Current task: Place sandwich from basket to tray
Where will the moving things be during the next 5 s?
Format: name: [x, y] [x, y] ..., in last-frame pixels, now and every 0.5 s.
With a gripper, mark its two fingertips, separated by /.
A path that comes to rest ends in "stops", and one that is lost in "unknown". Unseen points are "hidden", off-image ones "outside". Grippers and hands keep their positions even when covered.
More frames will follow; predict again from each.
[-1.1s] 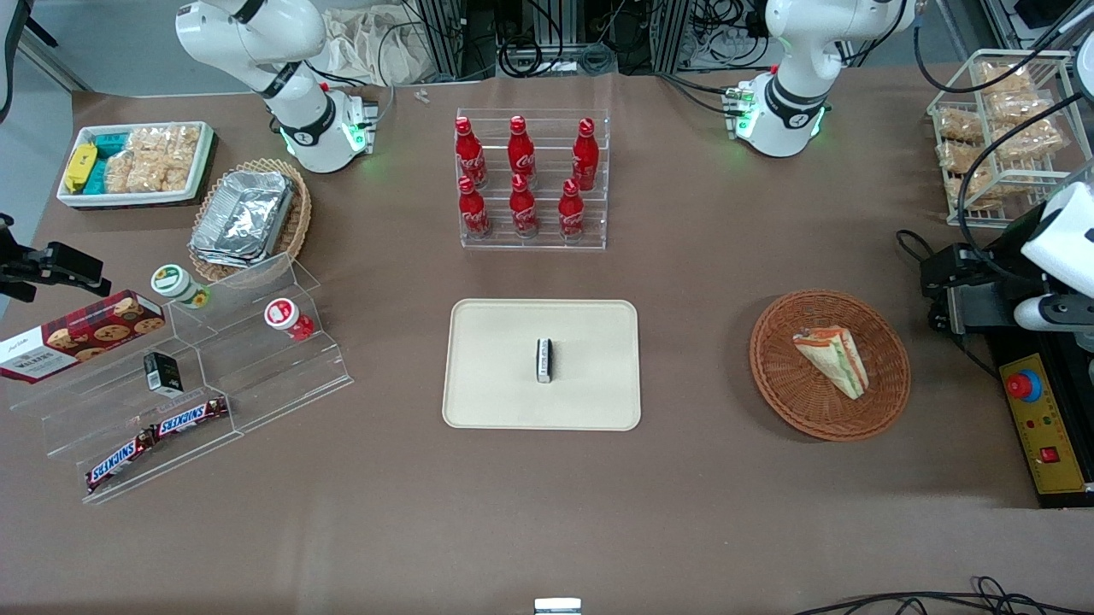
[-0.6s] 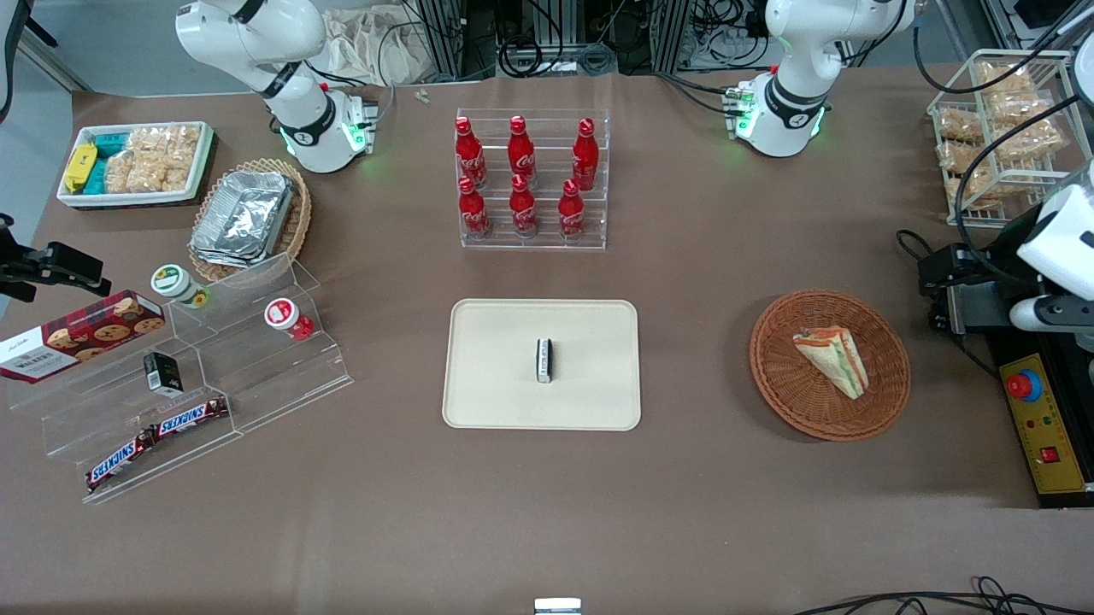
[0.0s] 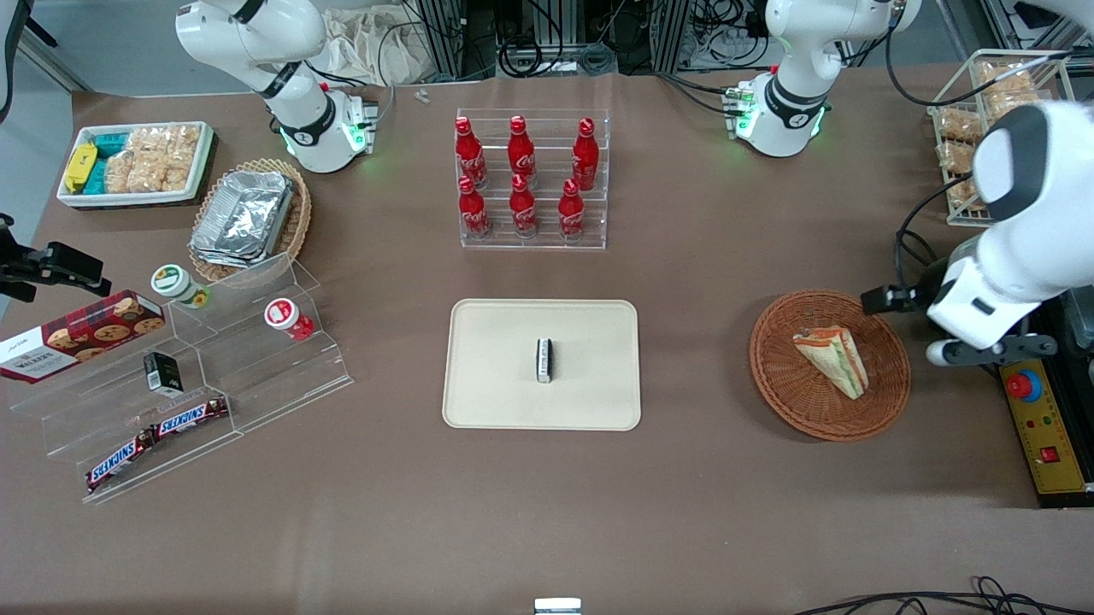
wrapped triangular sandwich: [834, 359] [834, 359] [834, 359] [837, 354] [847, 341] [841, 322] [805, 292] [679, 327] hidden hidden hidden
gripper: [868, 319]/[926, 314] [836, 342]/[883, 324] [826, 351]/[866, 331] [824, 363]/[861, 344] [831, 358]/[847, 350] [871, 319]/[886, 313] [807, 280]/[818, 279] [665, 299]/[674, 300] [626, 330]/[634, 331] [606, 337]/[615, 339] [595, 335]/[629, 342]

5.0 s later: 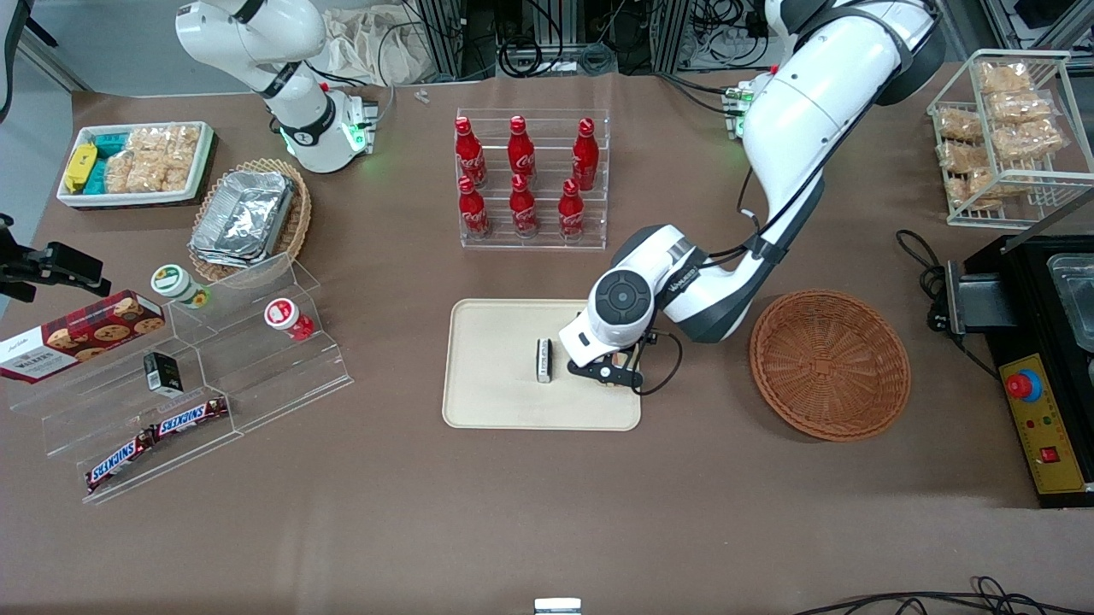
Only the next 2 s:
gripper: [595, 335]/[629, 342] [607, 344]/[657, 350] [711, 310]/[774, 317] [847, 279]/[922, 286] [901, 294]/[977, 294]

